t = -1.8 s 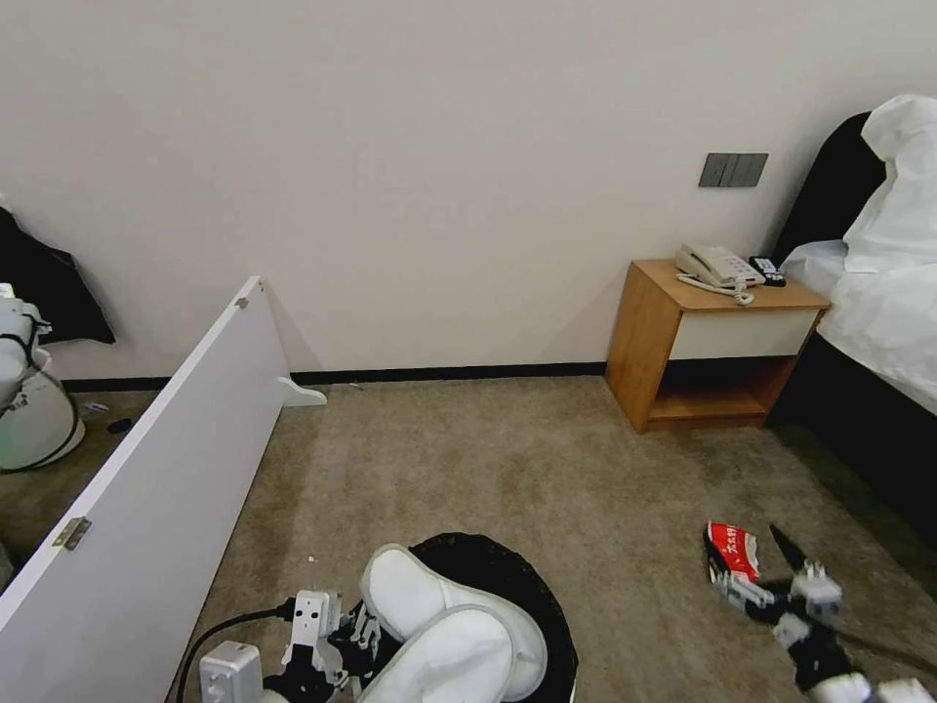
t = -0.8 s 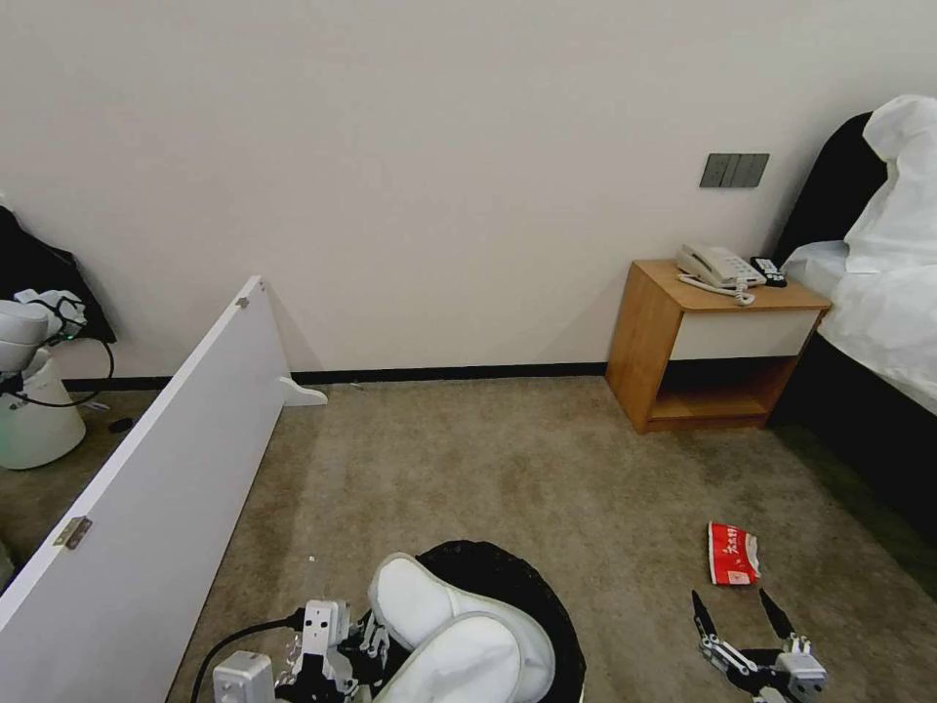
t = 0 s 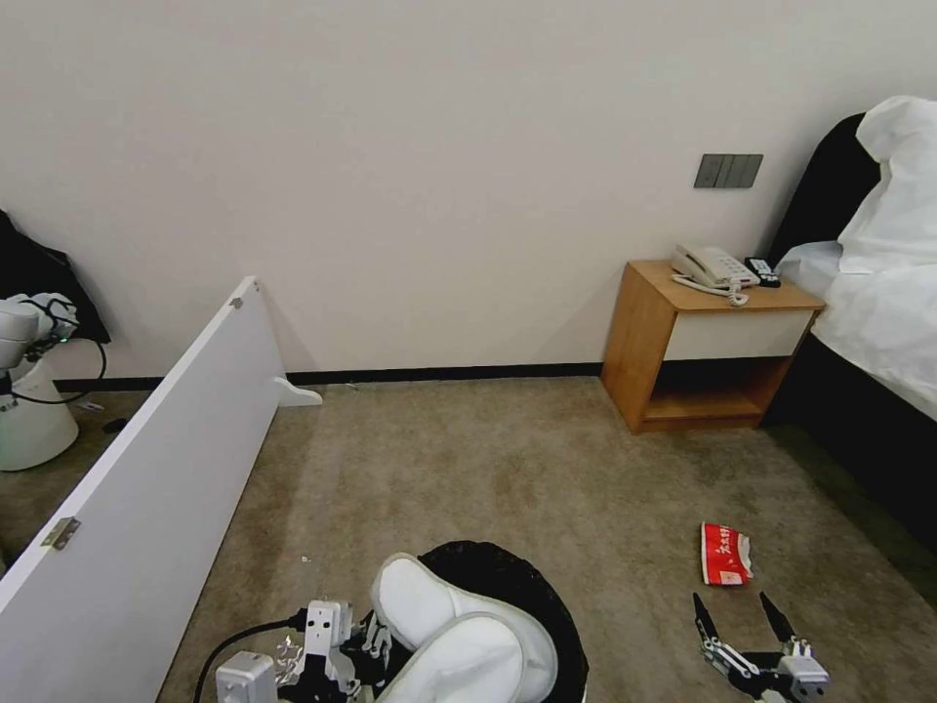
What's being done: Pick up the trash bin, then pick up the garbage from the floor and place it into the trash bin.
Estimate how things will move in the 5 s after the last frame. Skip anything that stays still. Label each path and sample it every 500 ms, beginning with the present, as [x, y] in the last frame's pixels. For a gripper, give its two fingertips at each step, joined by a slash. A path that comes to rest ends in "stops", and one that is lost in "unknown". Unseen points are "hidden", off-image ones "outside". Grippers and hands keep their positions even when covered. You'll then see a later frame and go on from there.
crushed red paper cup: [725, 554] [707, 555] [679, 555] [645, 555] [606, 558] [574, 559] [577, 559] [577, 567] [591, 622] [597, 650] [596, 647]
robot's right gripper: [764, 602]/[697, 601] [765, 603]/[699, 602] [764, 605]/[698, 605] [763, 606]/[699, 607] [764, 607]/[699, 608] [766, 606]/[699, 608] [773, 610]/[704, 608] [773, 612]/[704, 611] [769, 609]/[701, 610] [724, 632]/[664, 627] [699, 678]/[641, 653]

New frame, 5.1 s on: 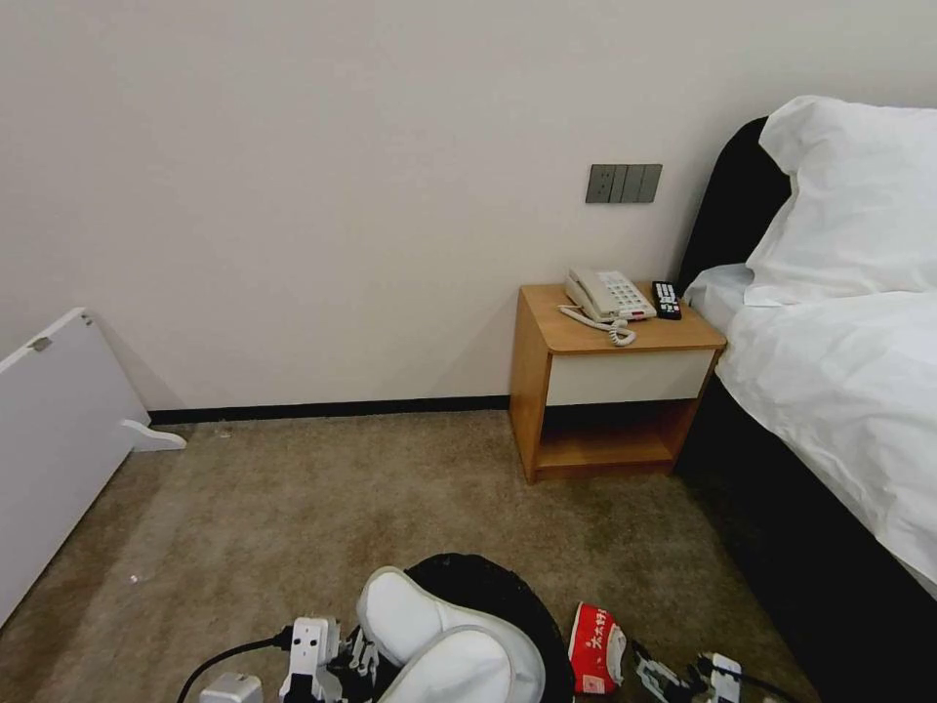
trash bin with black liner: [464, 656] [457, 659] [454, 656] [456, 653] [464, 650] [476, 650] [477, 650] [481, 651] [487, 654] [492, 658] [494, 659]
crushed red paper cup: [596, 647] [596, 647] [592, 647] [598, 634] [616, 599] [556, 510] [537, 621] [546, 659] [554, 666] [569, 670] [573, 668]
pair of white slippers: [448, 652] [441, 655] [438, 652] [439, 649] [447, 644] [458, 646] [458, 646] [463, 647] [470, 651] [476, 656] [478, 657]
robot's left gripper: [380, 622]/[383, 623] [370, 627]/[374, 627] [366, 625]/[370, 625] [367, 624]/[370, 624] [377, 616]/[380, 616] [390, 614]/[394, 614] [390, 614]/[393, 615] [397, 617]/[400, 617] [401, 622]/[405, 622] [409, 634]/[412, 634] [412, 637]/[416, 637]
robot's right gripper: [693, 675]/[636, 649] [662, 661]/[610, 636] [625, 663]/[588, 646] [607, 654]/[599, 651] [628, 611]/[628, 611] [565, 512]/[565, 512] [550, 601]/[550, 601] [559, 613]/[568, 642] [547, 584]/[567, 660] [546, 575]/[565, 656] [545, 574]/[565, 655]

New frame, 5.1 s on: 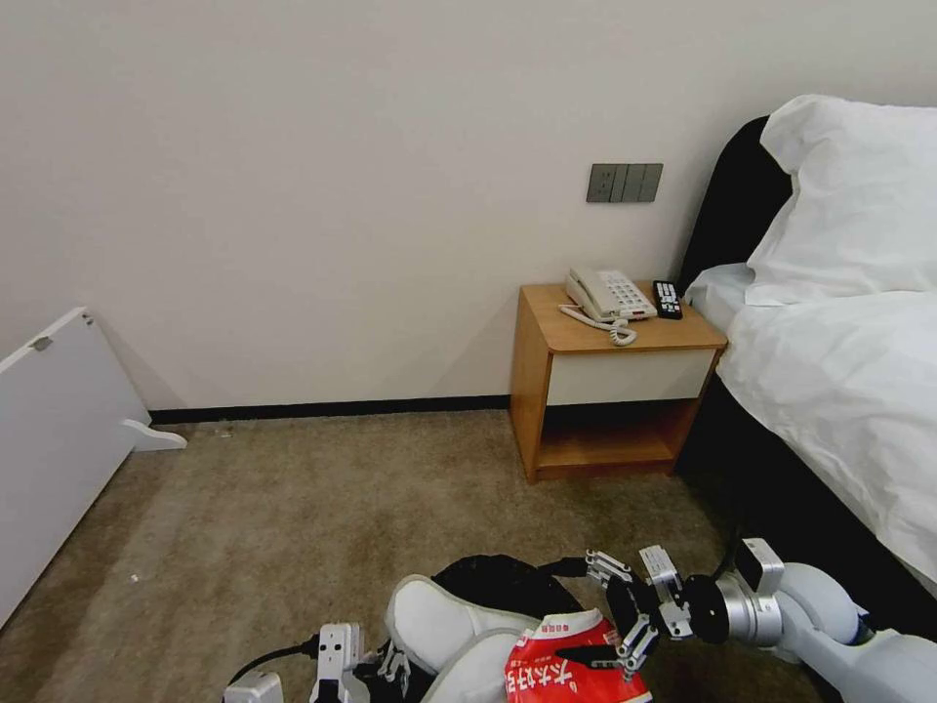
trash bin with black liner: [495, 659] [494, 657] [492, 655] [488, 651] [482, 648] [477, 646] stops
crushed red paper cup: [574, 668] [573, 665] [570, 661] [564, 657] [557, 655] [552, 653] stops
pair of white slippers: [479, 658] [478, 656] [475, 653] [470, 648] [464, 644] [460, 640] stops
robot's left gripper: [414, 640]/[417, 639] [414, 637]/[417, 637] [410, 631]/[414, 631] [406, 624]/[409, 624] [396, 613]/[399, 613] stops
robot's right gripper: [544, 572]/[564, 653] [553, 545]/[570, 623] [605, 454]/[594, 506] [735, 445]/[671, 448] [729, 517]/[663, 530] [721, 535]/[655, 553] [714, 544]/[650, 560] [713, 527]/[649, 543] [715, 537]/[651, 554] [719, 542]/[654, 555] [720, 547]/[654, 559]

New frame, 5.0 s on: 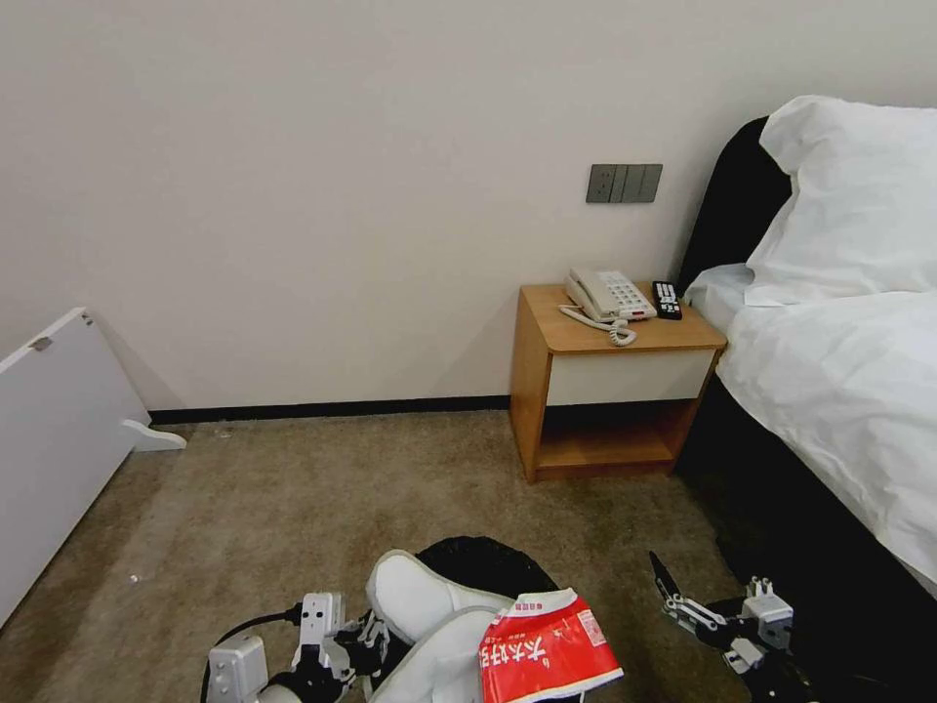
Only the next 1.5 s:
robot's right gripper: [720, 547]/[654, 559] [727, 552]/[659, 563] [734, 553]/[666, 565] [746, 556]/[676, 571]

